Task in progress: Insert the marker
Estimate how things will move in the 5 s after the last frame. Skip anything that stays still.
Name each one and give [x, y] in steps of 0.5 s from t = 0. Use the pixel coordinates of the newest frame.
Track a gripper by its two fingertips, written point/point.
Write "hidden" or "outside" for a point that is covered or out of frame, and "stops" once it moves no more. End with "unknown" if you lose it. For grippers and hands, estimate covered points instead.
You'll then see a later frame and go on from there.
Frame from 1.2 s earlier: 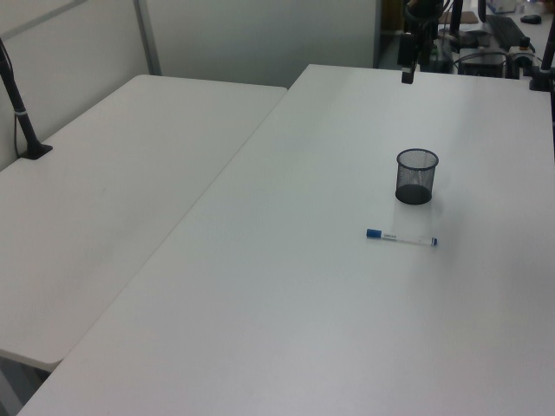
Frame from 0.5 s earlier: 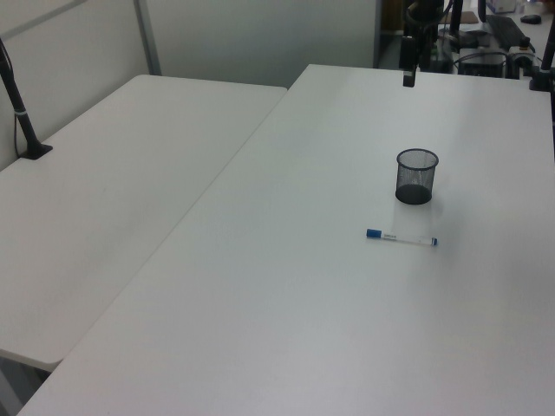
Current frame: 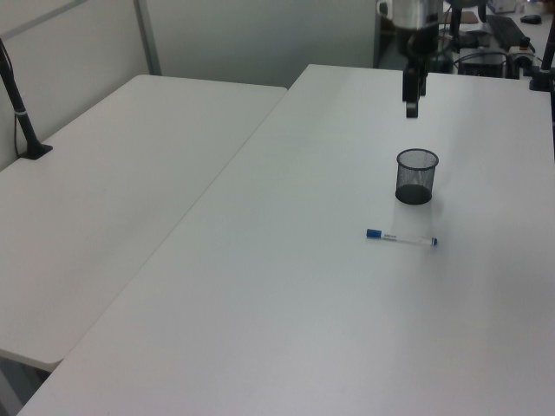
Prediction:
blue and white marker: [401, 237] [401, 237] [401, 237] [401, 237] [401, 238] [400, 238] [391, 227] [378, 163] [394, 134] [406, 139] [411, 162]
gripper: [419, 99]/[412, 119] [402, 157]/[399, 181] [391, 188]/[387, 210] [386, 214]/[384, 230] [383, 223]/[381, 236] [383, 230]/[380, 238] [375, 227]/[373, 231] [357, 144]/[354, 147] [385, 117]/[382, 120] [393, 131]/[390, 134] [398, 127]/[385, 139]

